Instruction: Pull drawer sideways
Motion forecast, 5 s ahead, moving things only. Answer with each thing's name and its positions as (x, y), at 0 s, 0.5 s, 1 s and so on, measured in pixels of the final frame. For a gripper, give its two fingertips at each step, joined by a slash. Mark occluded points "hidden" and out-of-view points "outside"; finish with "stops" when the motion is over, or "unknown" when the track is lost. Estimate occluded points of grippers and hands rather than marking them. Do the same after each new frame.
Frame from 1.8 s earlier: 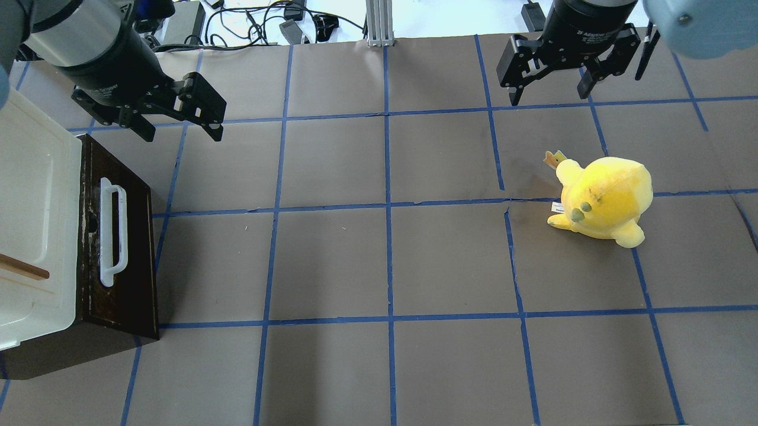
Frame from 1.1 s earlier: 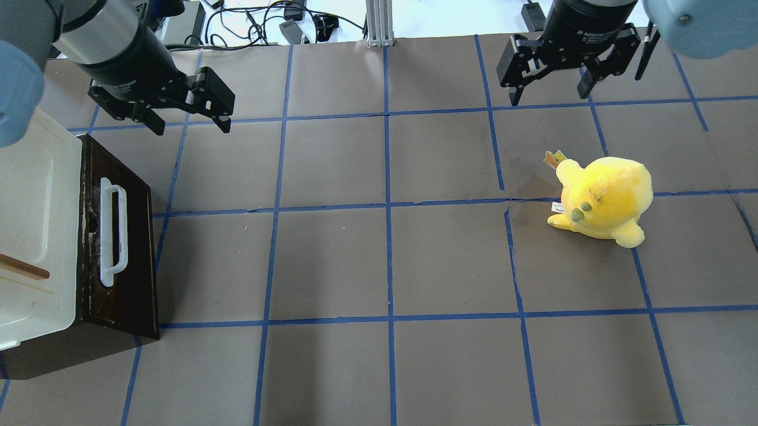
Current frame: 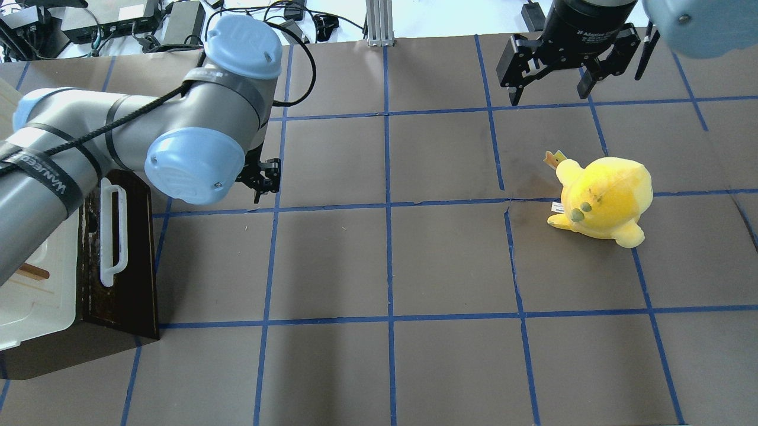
robot's left gripper: (200, 194)/(254, 199) (158, 202)/(208, 215) (125, 212)/(172, 231) (112, 216)/(158, 236) (104, 203)/(147, 227) (103, 203)/(143, 226) (103, 204)/(142, 226) (102, 206)/(139, 227) (103, 207)/(139, 227) (104, 209)/(137, 228) (98, 213)/(130, 230)

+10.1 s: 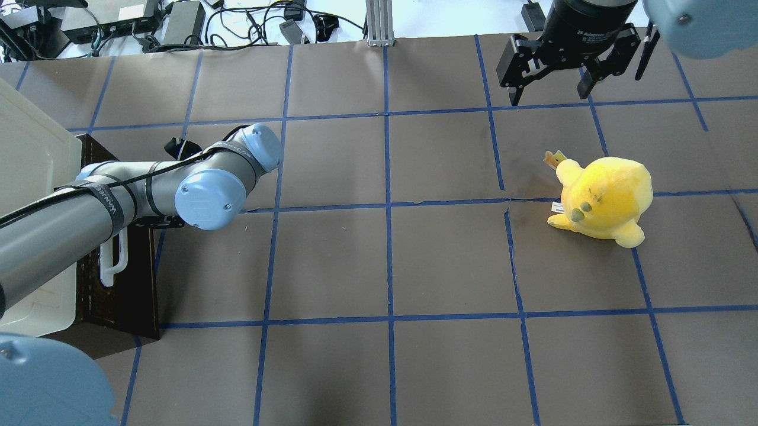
dark wooden drawer with white handle: (73, 235) (73, 235) (75, 234) (83, 229) (93, 228) (104, 227) (116, 227) (123, 226) stops
robot's left gripper: (110, 218)/(123, 225) (111, 219)/(121, 224) (113, 217)/(124, 223) (121, 207)/(132, 213) (136, 206)/(146, 212) (148, 207)/(158, 212) (162, 204)/(171, 210) (169, 203)/(179, 209) (172, 205)/(181, 211) (172, 205)/(182, 211) (175, 196)/(193, 207)

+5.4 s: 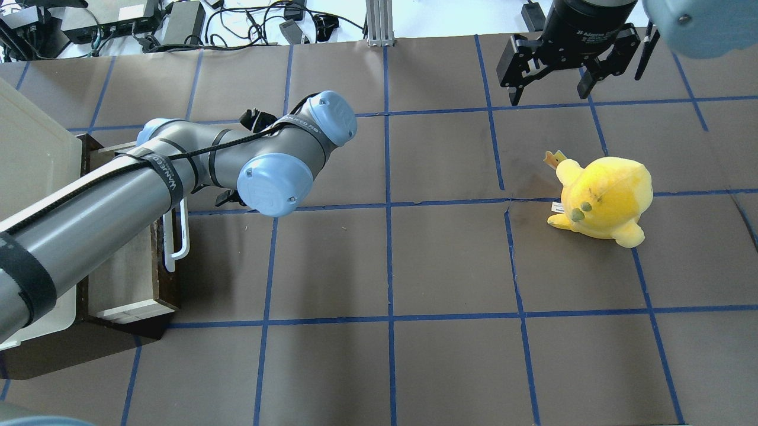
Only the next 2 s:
robot's left gripper: (191, 190)/(214, 202) (239, 173)/(271, 183) (253, 155)/(296, 161) (205, 135)/(263, 131) (190, 136)/(249, 130)

